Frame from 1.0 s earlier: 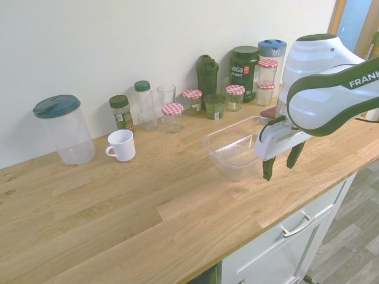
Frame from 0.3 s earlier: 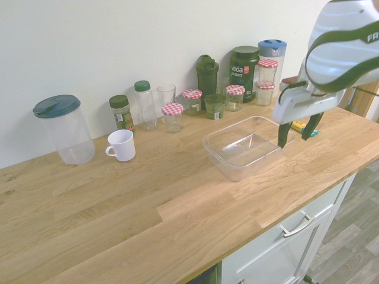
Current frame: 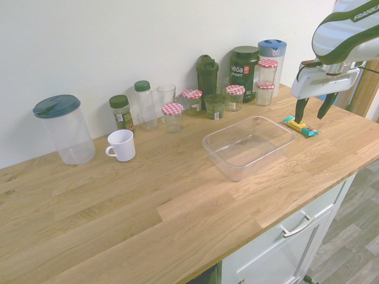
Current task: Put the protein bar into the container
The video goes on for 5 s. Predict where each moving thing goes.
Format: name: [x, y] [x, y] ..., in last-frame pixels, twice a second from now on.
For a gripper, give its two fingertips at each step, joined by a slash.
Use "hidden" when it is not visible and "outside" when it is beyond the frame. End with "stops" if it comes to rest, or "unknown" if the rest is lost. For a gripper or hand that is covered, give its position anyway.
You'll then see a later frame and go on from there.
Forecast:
yellow and teal protein bar: [301, 127] [301, 127] [301, 127] [301, 127] [301, 127] [301, 127] [300, 127] [293, 108] [284, 108] [273, 127] [267, 137]
robot gripper: [297, 123]/[319, 118] [294, 120]/[314, 116] [292, 125]/[310, 120] [292, 129]/[310, 124] [293, 131]/[311, 126] [294, 131]/[307, 126] [295, 130]/[305, 125] [288, 113]/[299, 107] [279, 113]/[289, 107] [268, 131]/[278, 124] [263, 139]/[273, 133]

